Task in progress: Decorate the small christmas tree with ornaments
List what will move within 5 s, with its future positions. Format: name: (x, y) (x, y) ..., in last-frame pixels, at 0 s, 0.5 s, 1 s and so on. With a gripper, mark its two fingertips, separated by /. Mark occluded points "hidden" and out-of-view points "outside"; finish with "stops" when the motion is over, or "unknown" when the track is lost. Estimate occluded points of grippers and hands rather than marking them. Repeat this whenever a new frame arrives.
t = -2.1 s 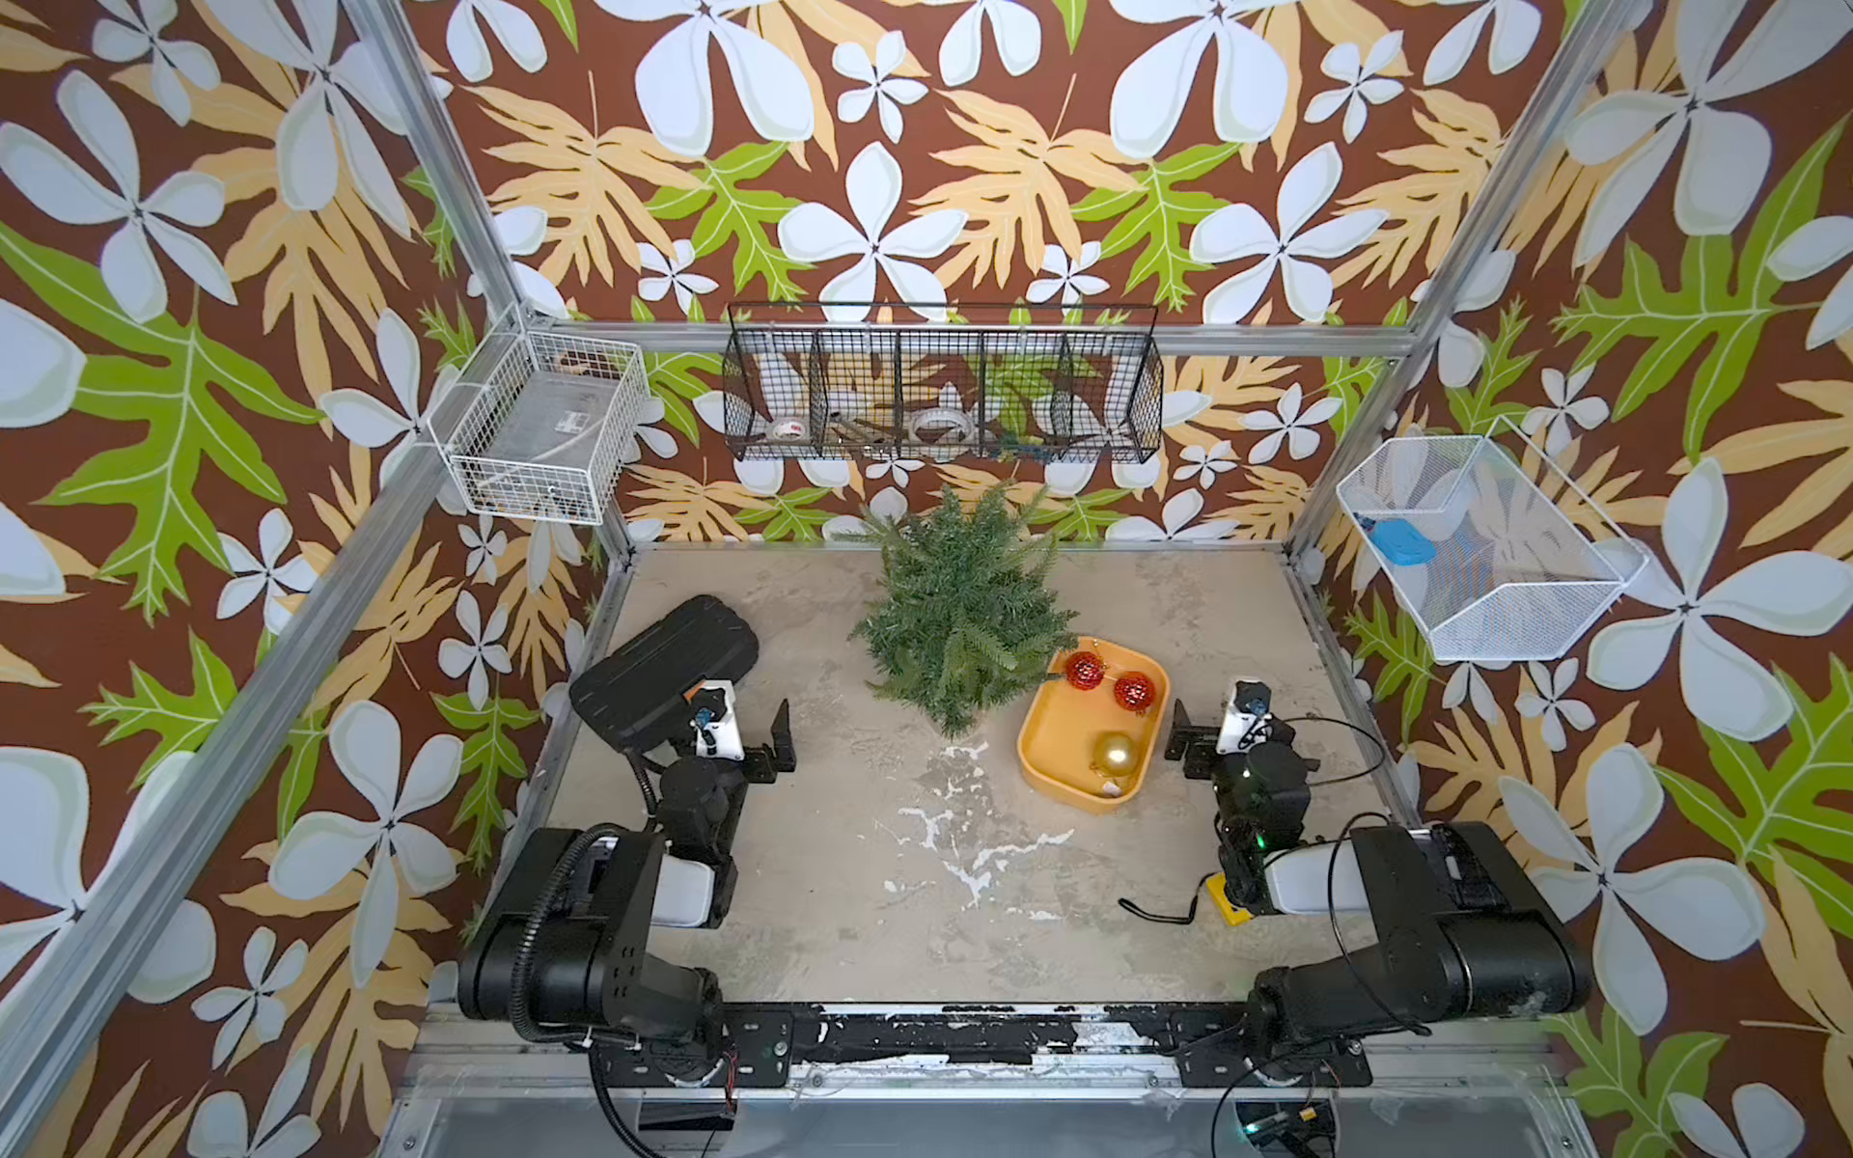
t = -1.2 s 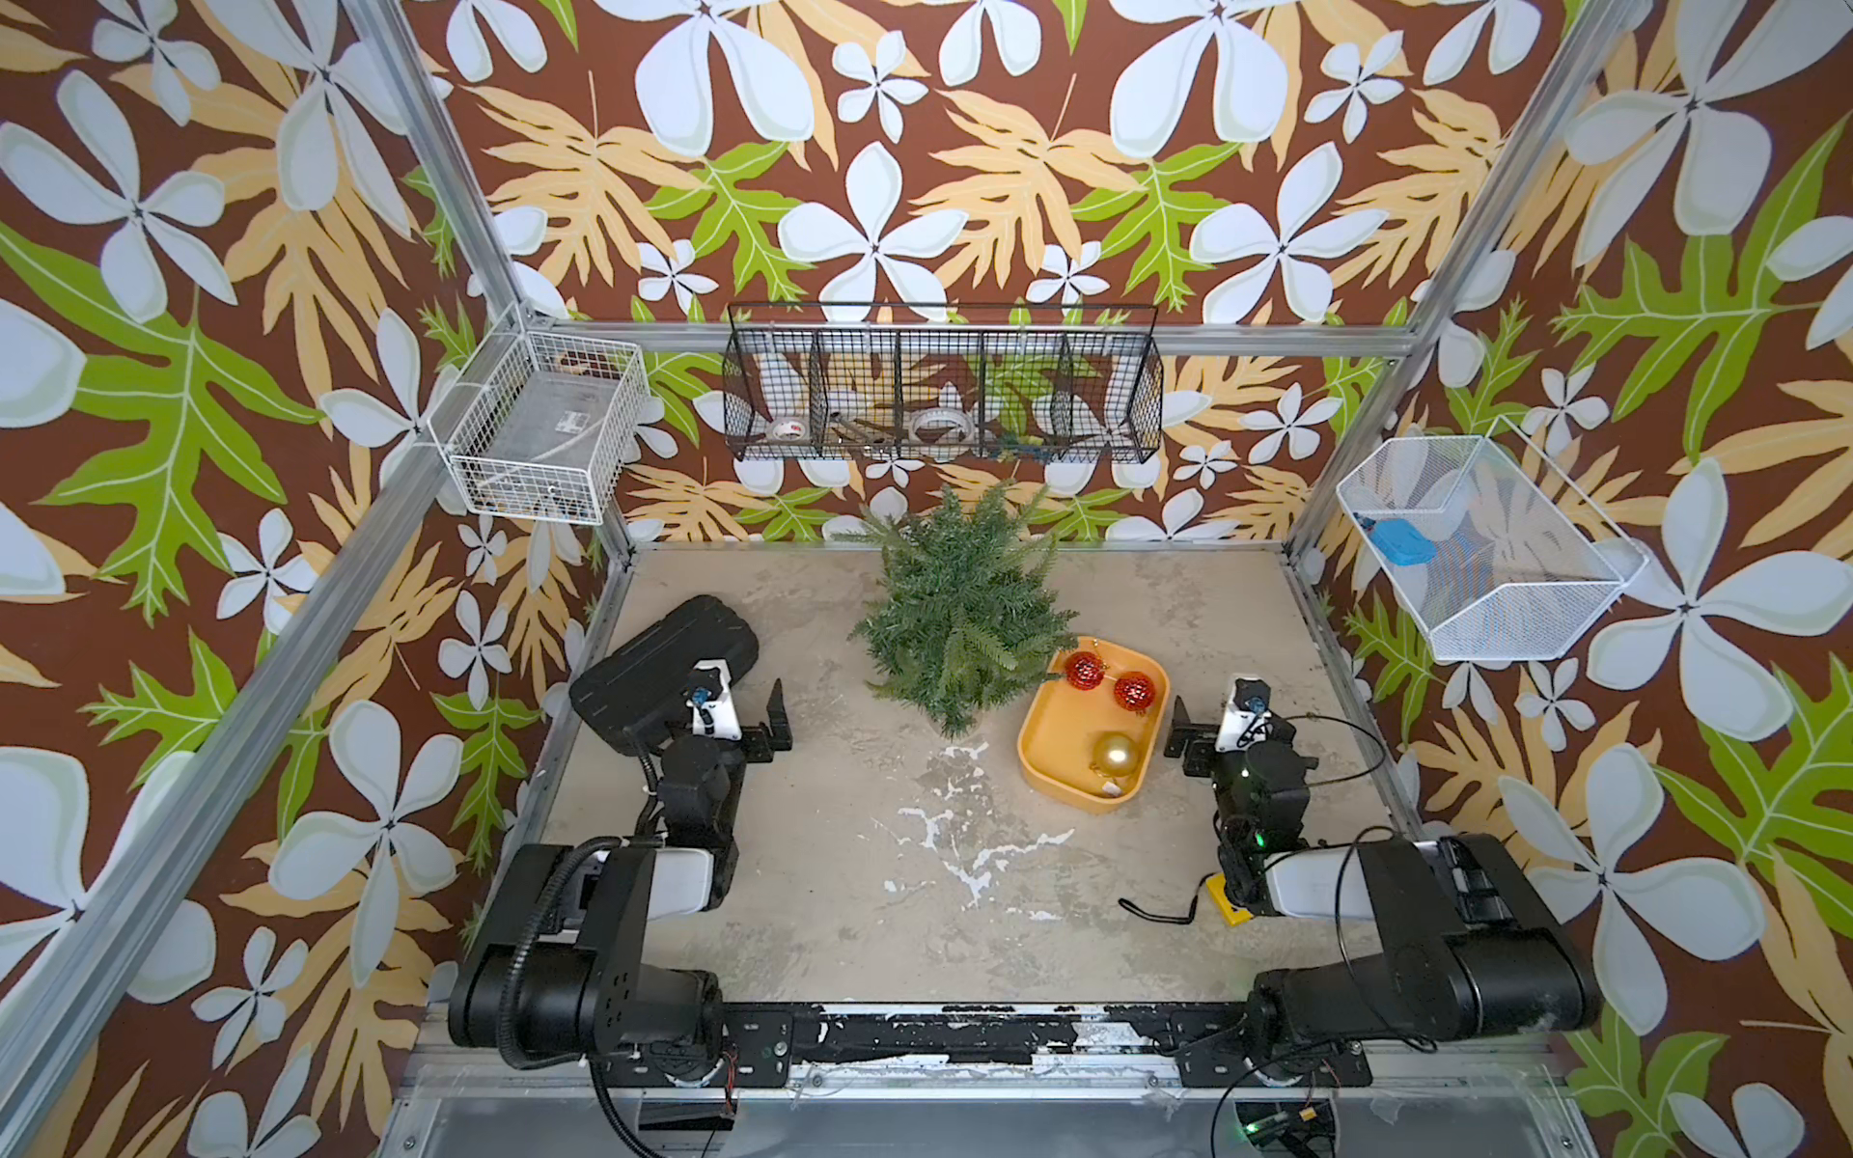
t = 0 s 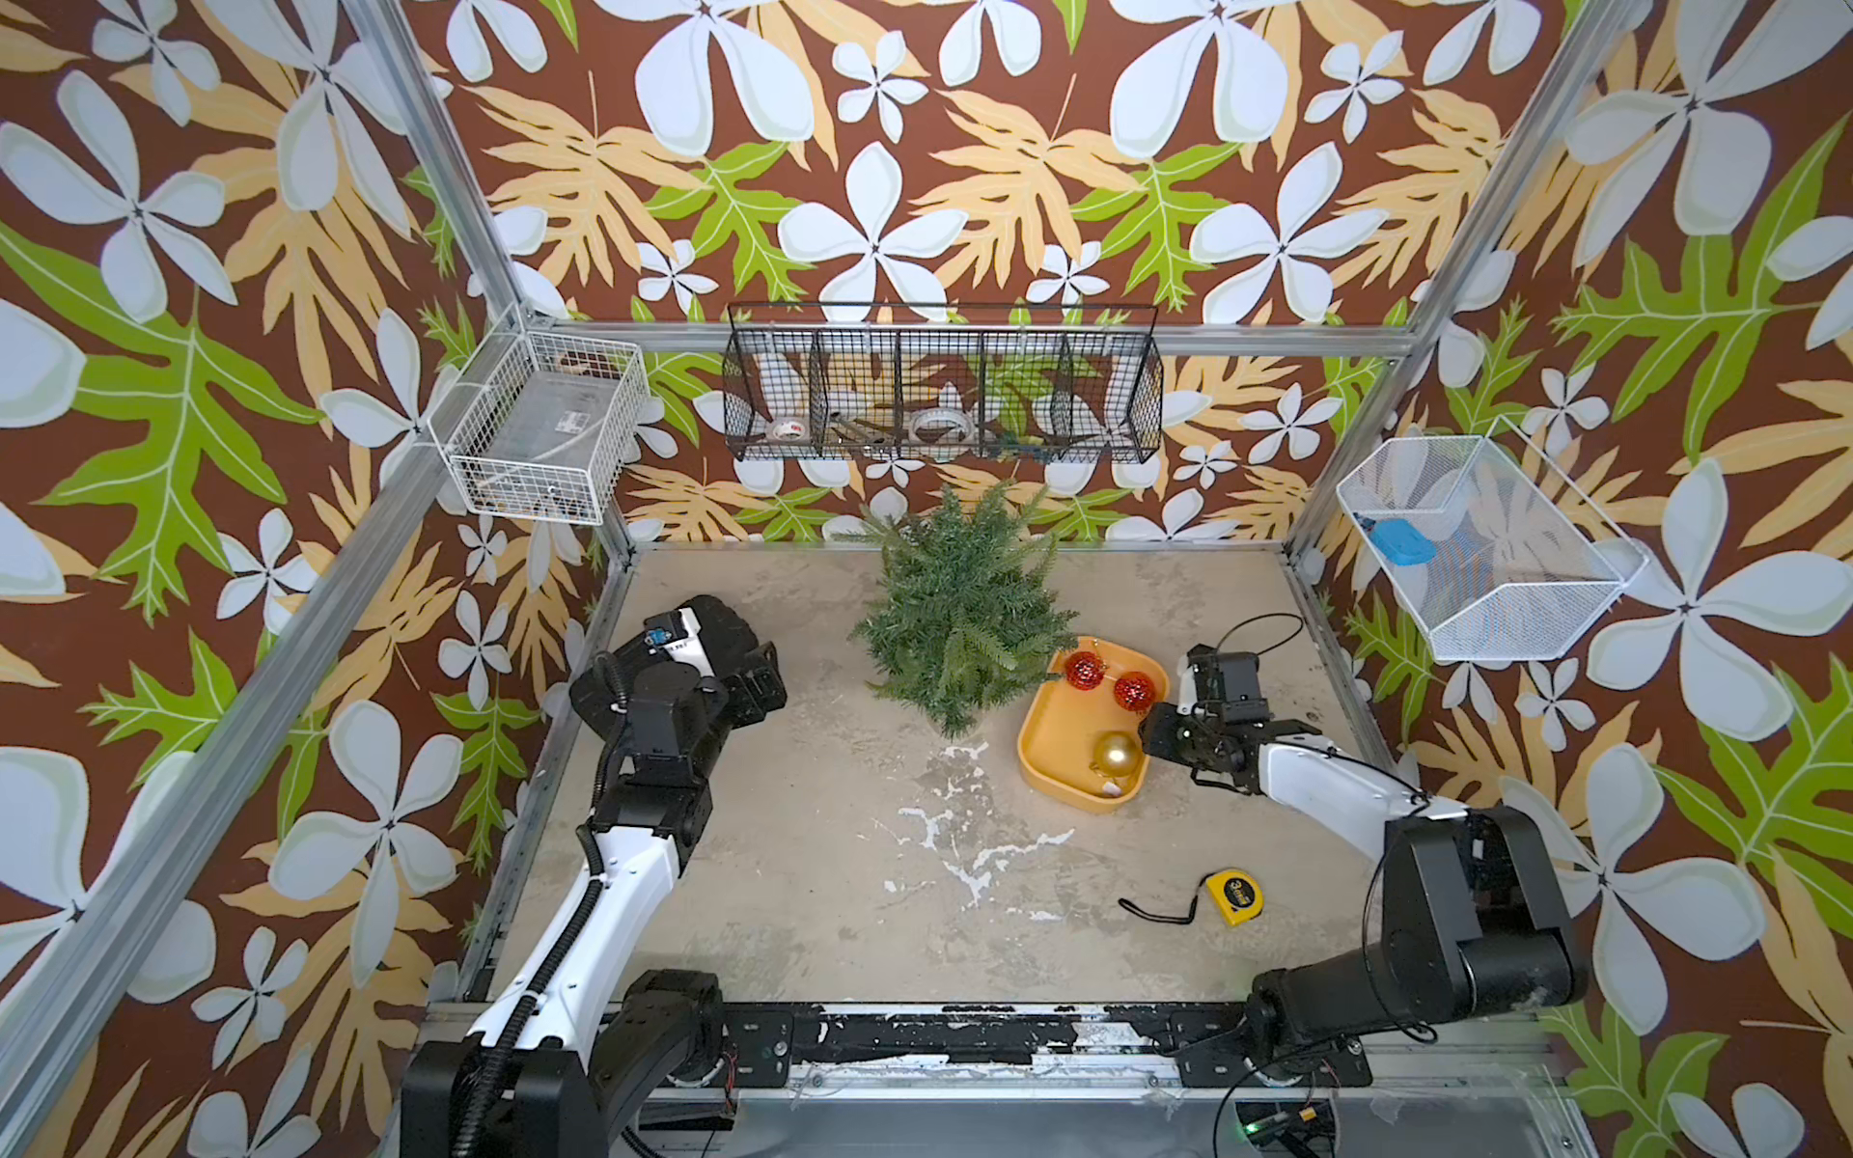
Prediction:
orange plastic tray: (1094, 724) (1077, 765) (1042, 795) (997, 820) (962, 840) (967, 840) (968, 836) (976, 826) (990, 844) (990, 851) (976, 854)
gold ball ornament: (1115, 753) (1084, 777) (1041, 814) (990, 859) (952, 895) (965, 895) (954, 882) (911, 829) (958, 820) (973, 822) (953, 825)
red ball ornament: (1083, 669) (1055, 716) (1032, 746) (1012, 768) (996, 785) (996, 785) (999, 782) (1015, 778) (1037, 811) (1054, 828) (1037, 831)
red ball ornament: (1132, 689) (1113, 724) (1082, 760) (1045, 798) (1017, 829) (1019, 836) (1017, 834) (1013, 828) (1035, 859) (1025, 886) (992, 895)
robot's right gripper: (1142, 728)/(1166, 735) (1144, 756)/(1148, 758) (1088, 832)/(1091, 834) (1020, 870)/(1036, 886) (1048, 813)/(1074, 818) (1052, 764)/(1082, 754) (1028, 784)/(1040, 778) (1061, 799)/(1064, 798) (1091, 846)/(1095, 847) (1085, 868)/(1089, 869) (1063, 850)/(1092, 854)

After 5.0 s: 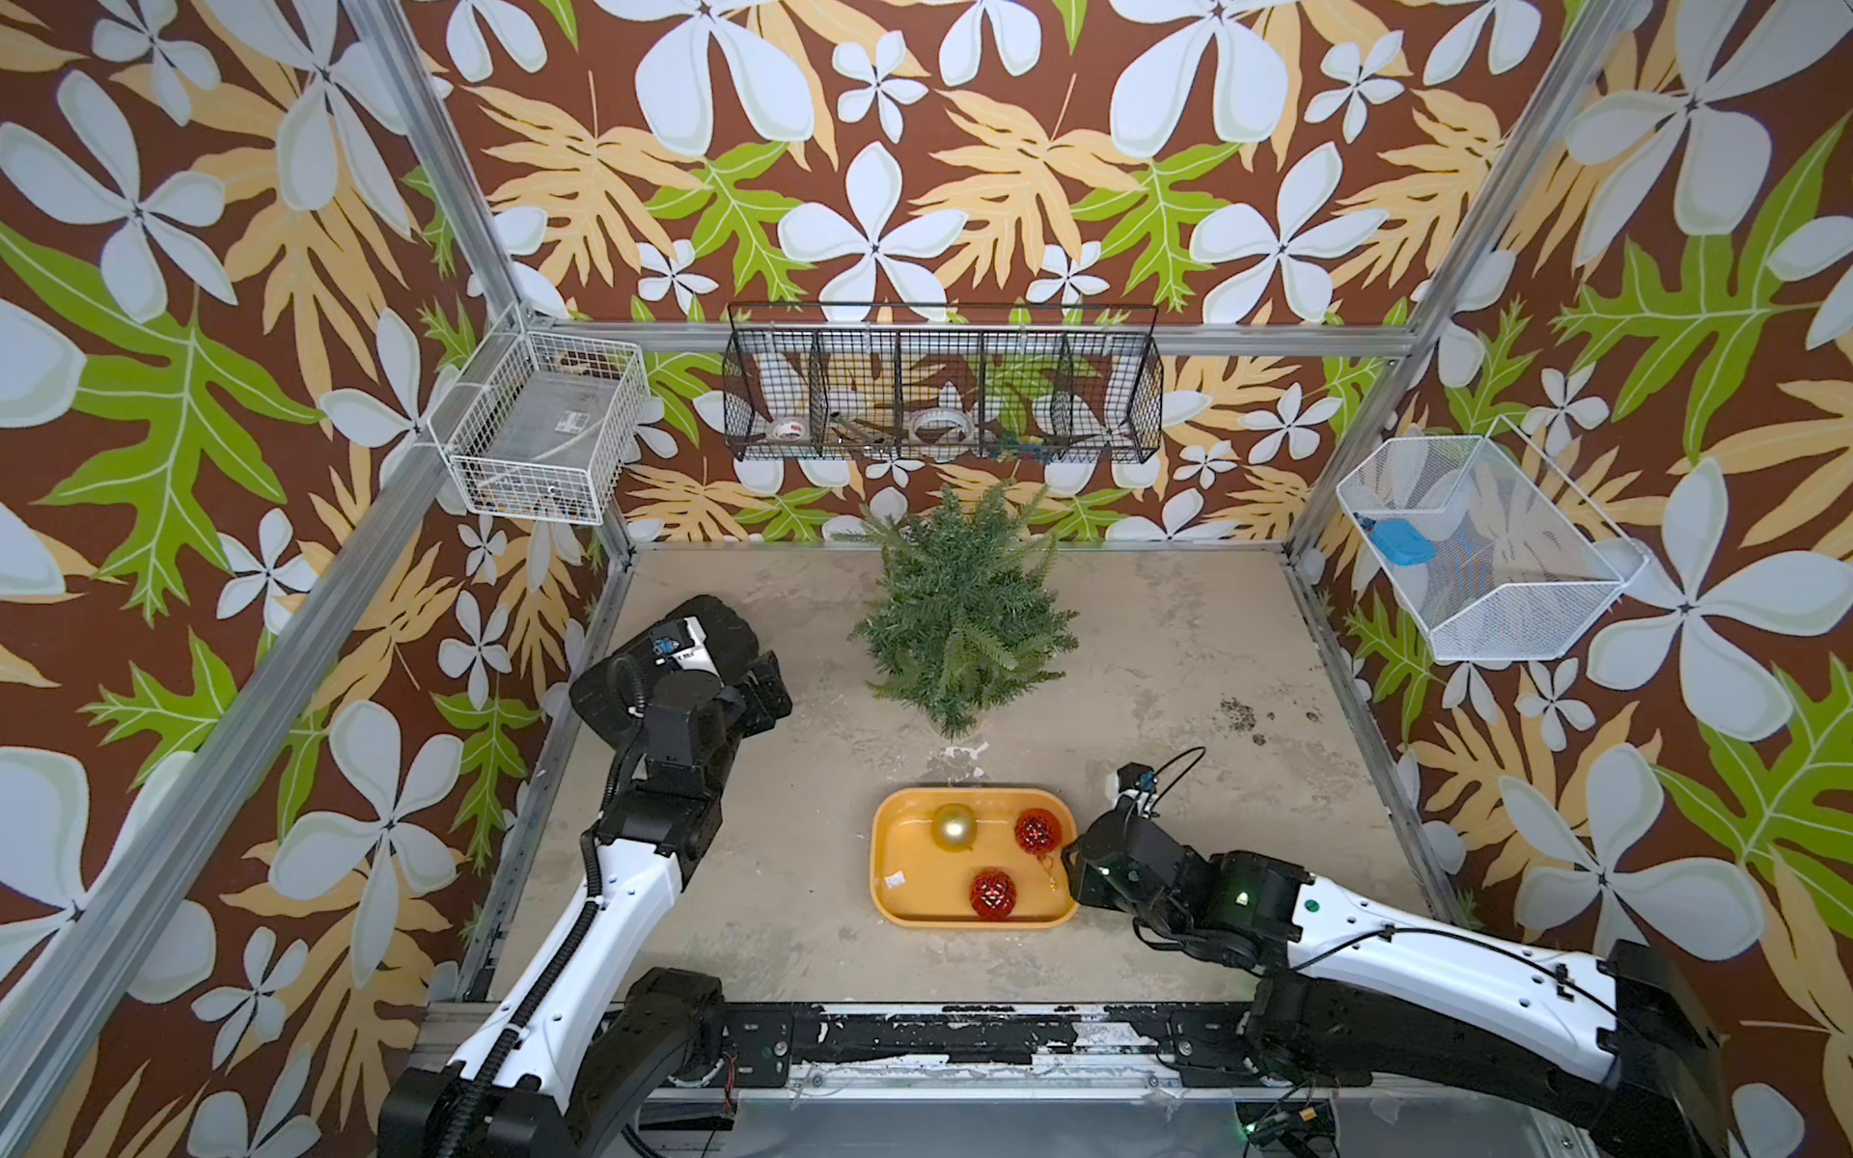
gold ball ornament: (953, 825) hidden hidden hidden hidden hidden (1041, 727) (1058, 729) (1065, 739) stops
robot's left gripper: (709, 679)/(773, 656) (709, 678)/(774, 656) (712, 678)/(776, 656) (713, 678)/(777, 656) (713, 678)/(777, 656) (783, 663)/(832, 679) (925, 706)/(959, 793) (1008, 697)/(1048, 798) (1064, 699)/(1098, 791) (1067, 713)/(1093, 780) (1063, 715)/(1089, 779)
robot's right gripper: (1063, 854)/(1092, 859) (968, 838)/(1027, 827) (921, 838)/(981, 820) (927, 833)/(974, 818) (932, 824)/(976, 811) (963, 791)/(999, 786) (1033, 709)/(1049, 717) (1061, 725)/(1057, 730) (1073, 738)/(1065, 743) stops

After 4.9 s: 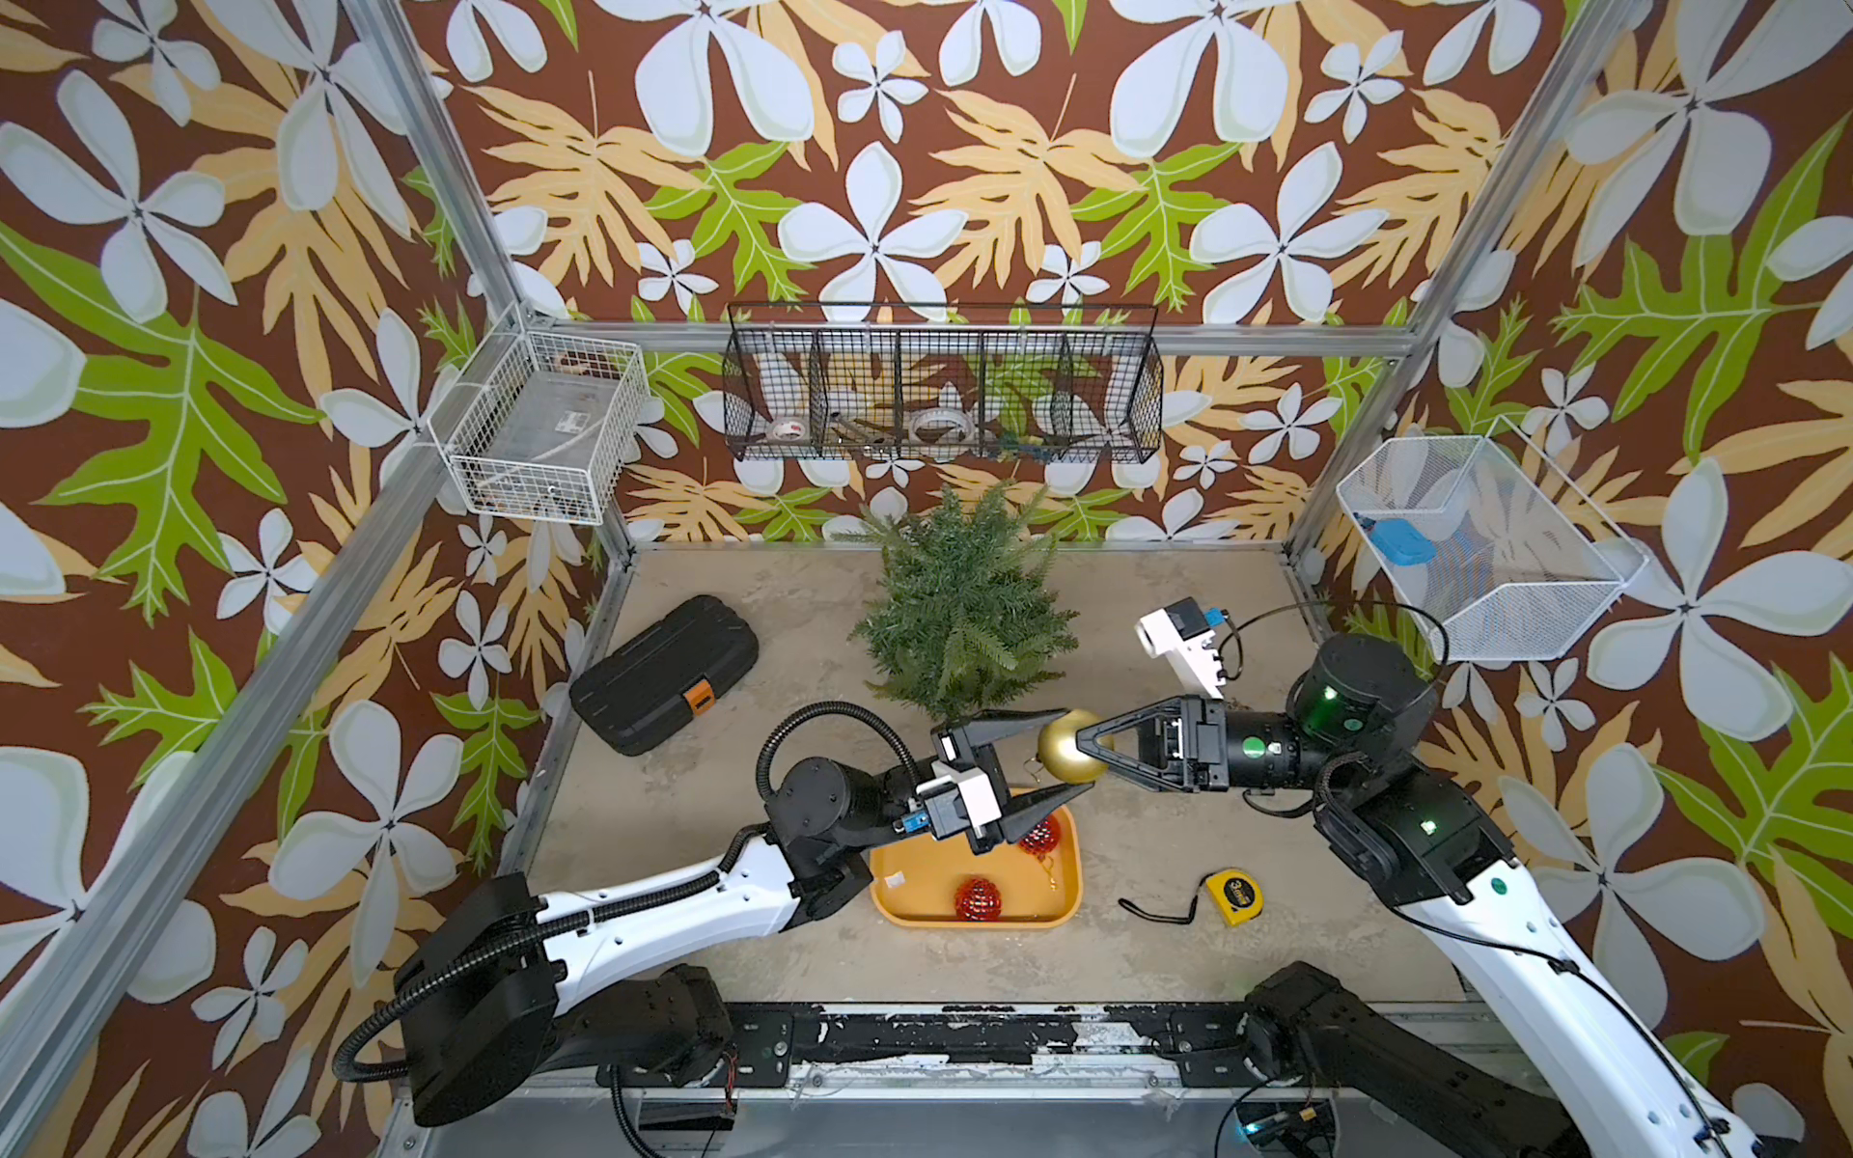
gold ball ornament: (1071, 747) (1057, 741) (1048, 738) (1050, 733) (1068, 691) (1098, 588) (1089, 501) (1091, 490) (1064, 501) stops
robot's left gripper: (1066, 714)/(1091, 779) (1051, 713)/(1075, 769) (1042, 712)/(1063, 762) (1043, 710)/(1068, 774) (984, 697)/(1035, 784) (919, 645)/(985, 724) (859, 636)/(929, 700) (847, 656)/(915, 713) stops
robot's right gripper: (1078, 739)/(1069, 745) (1065, 733)/(1086, 729) (1039, 749)/(1059, 747) (1035, 752)/(1049, 750) (1056, 707)/(1070, 704) (1090, 597)/(1103, 596) (1075, 511)/(1089, 514) (1070, 495)/(1087, 500) (1039, 519)/(1055, 520) (1038, 509)/(1057, 511) (1050, 515)/(1070, 515)

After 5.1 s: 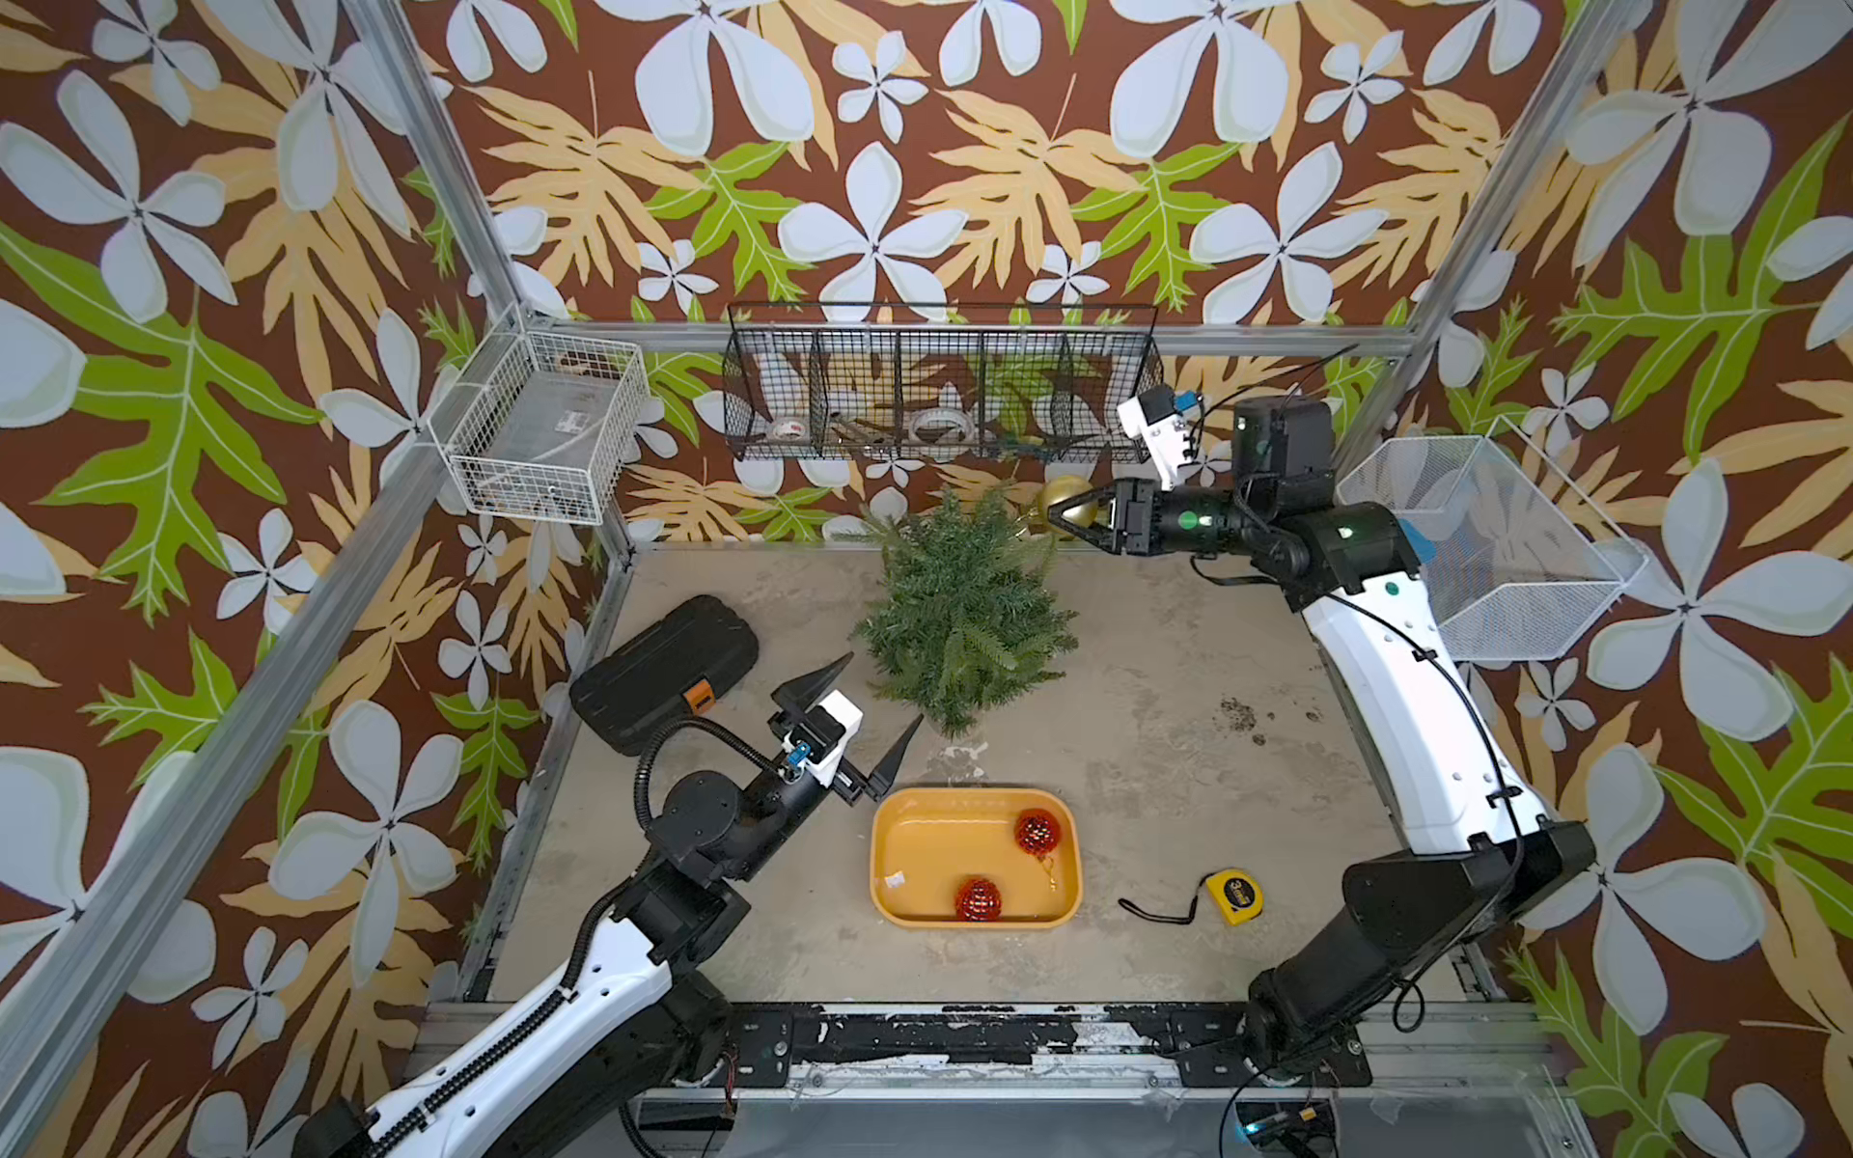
gold ball ornament: (1068, 507) (1059, 502) (1054, 496) (1056, 514) (1052, 549) (1019, 583) stops
robot's left gripper: (852, 656)/(919, 715) (855, 657)/(920, 717) (854, 657)/(920, 717) (854, 657)/(920, 717) (855, 657)/(920, 717) (855, 657)/(921, 717) (841, 656)/(908, 712) (821, 690)/(888, 738) (819, 692)/(886, 739) (819, 692)/(886, 739) (835, 703)/(897, 758)
robot's right gripper: (1050, 515)/(1070, 515) (1041, 510)/(1060, 511) (1029, 503)/(1047, 505) (1044, 524)/(1068, 526) (1036, 553)/(1059, 556) (1057, 555)/(1095, 556) (1087, 664)/(1124, 661) (1013, 857)/(1053, 843) (958, 908)/(1004, 883) (959, 912)/(996, 892) (964, 862)/(1001, 845)

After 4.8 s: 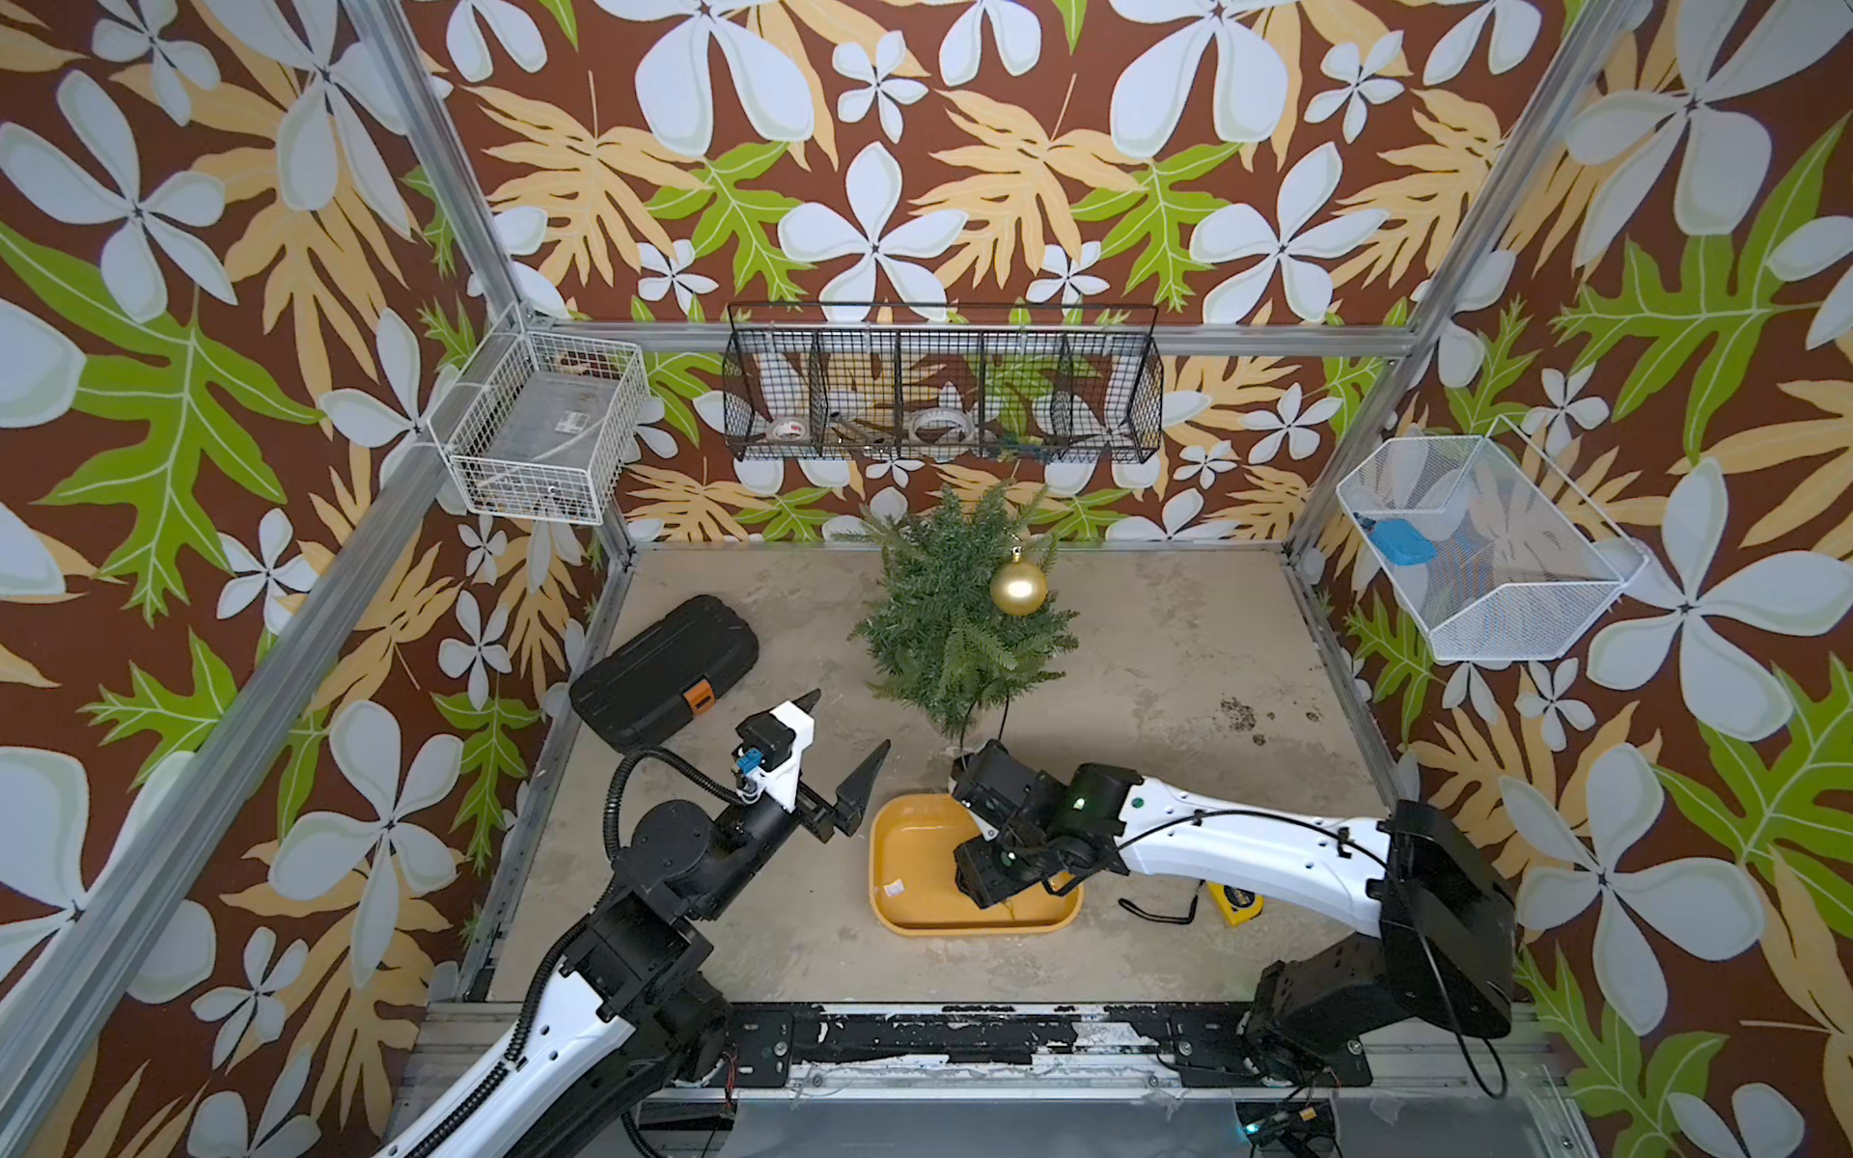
red ball ornament: hidden (990, 822) (999, 770) (1000, 755) (999, 756) (997, 758) (990, 767) (984, 819) (999, 816) stops
robot's left gripper: (823, 694)/(888, 743) (876, 728)/(921, 799) (932, 762)/(977, 844) (959, 726)/(1014, 799) (986, 724)/(1034, 789) (992, 730)/(1029, 779) (985, 737)/(1020, 786) (987, 783)/(1013, 843) (1000, 784)/(1023, 843) stops
robot's right gripper: (963, 884)/(1000, 865) (968, 821)/(1001, 812) (988, 749)/(1007, 756) (987, 737)/(999, 749) (986, 737)/(996, 750) (985, 741)/(995, 753) (991, 731)/(1008, 746) (988, 797)/(1013, 785) (984, 836)/(1003, 827) stops

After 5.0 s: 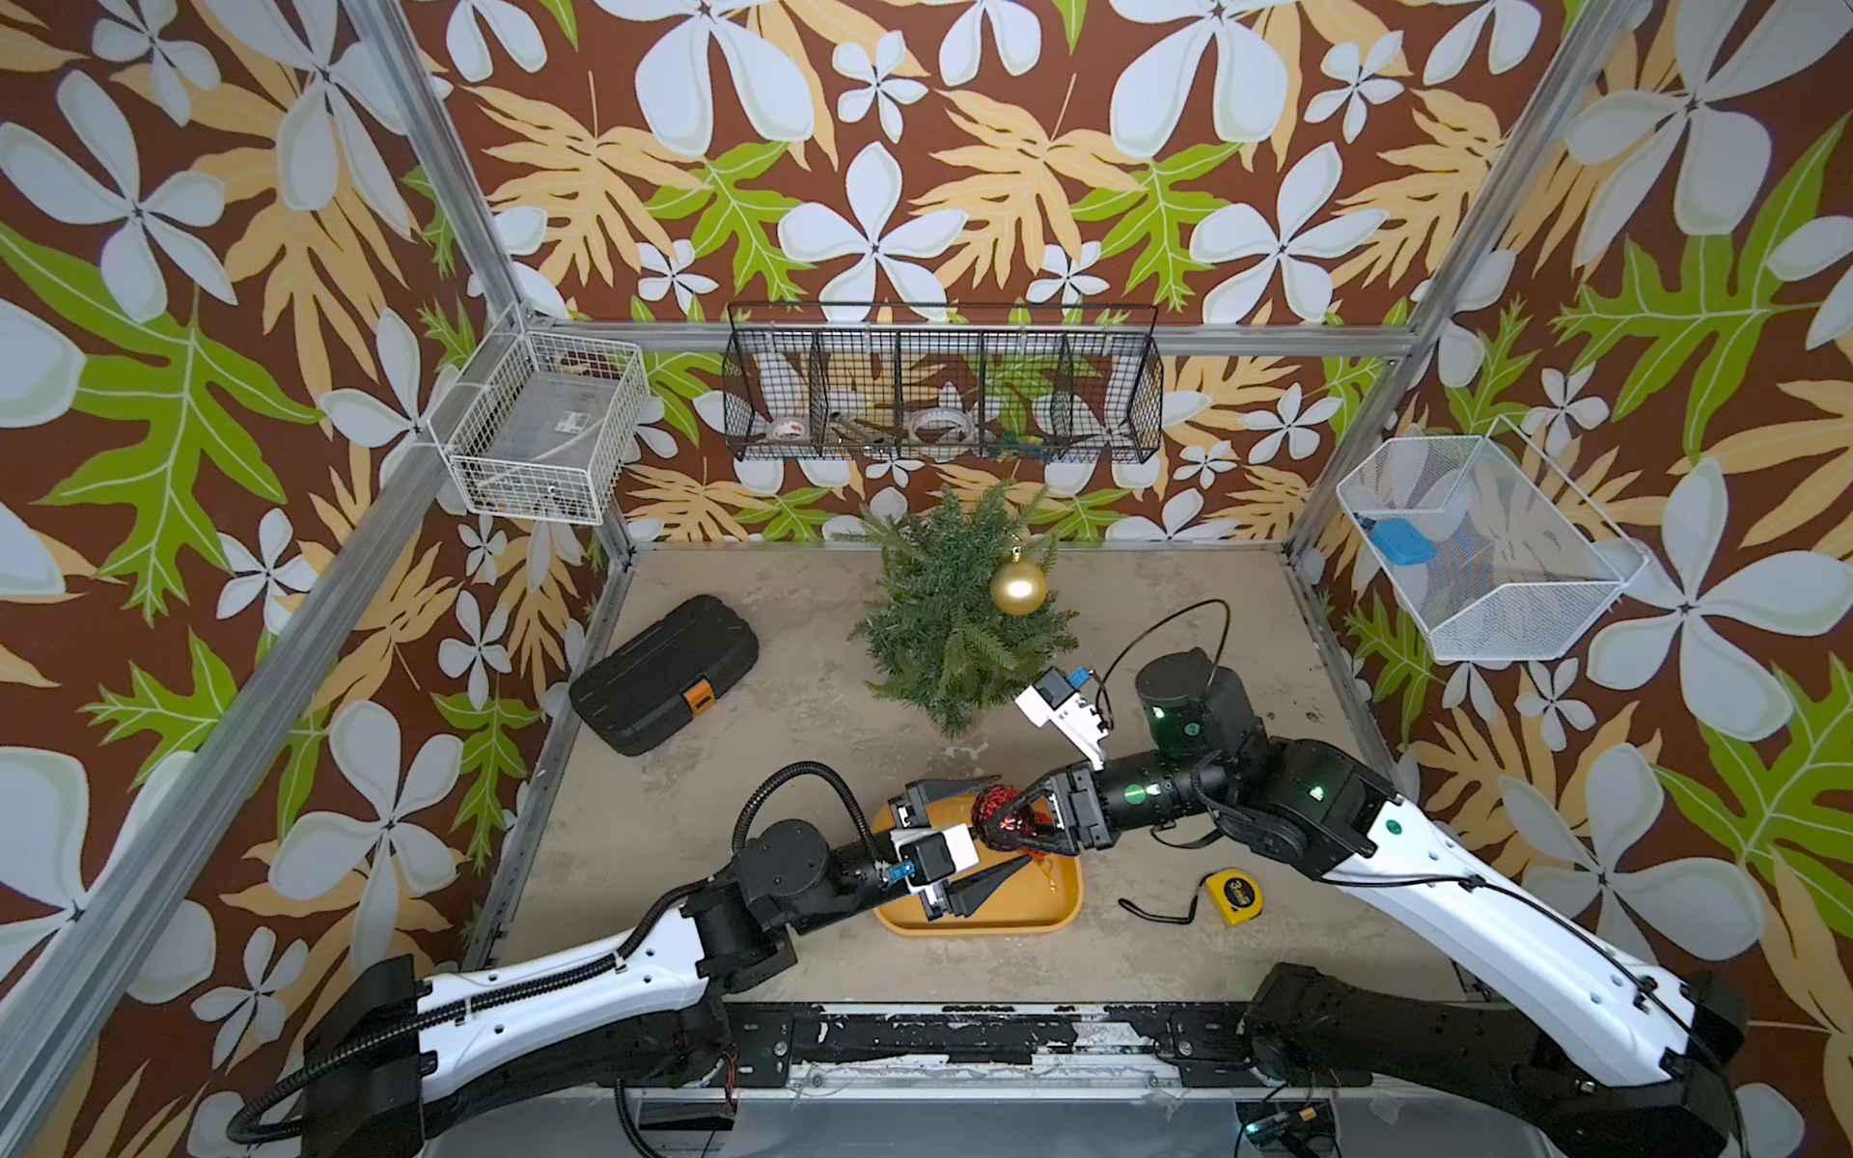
red ball ornament: (1002, 816) (1058, 749) (1112, 698) (1126, 660) (1120, 625) (1108, 607) (1099, 608) stops
robot's left gripper: (999, 777)/(1028, 854) (944, 759)/(993, 849) (933, 744)/(986, 819) (956, 704)/(995, 758) (920, 679)/(963, 733) (876, 668)/(923, 714) stops
robot's right gripper: (986, 830)/(1002, 821) (1041, 751)/(1057, 751) (1109, 694)/(1125, 698) (1113, 663)/(1126, 666) (1108, 629)/(1121, 631) (1095, 610)/(1108, 612) (1083, 612)/(1097, 615) stops

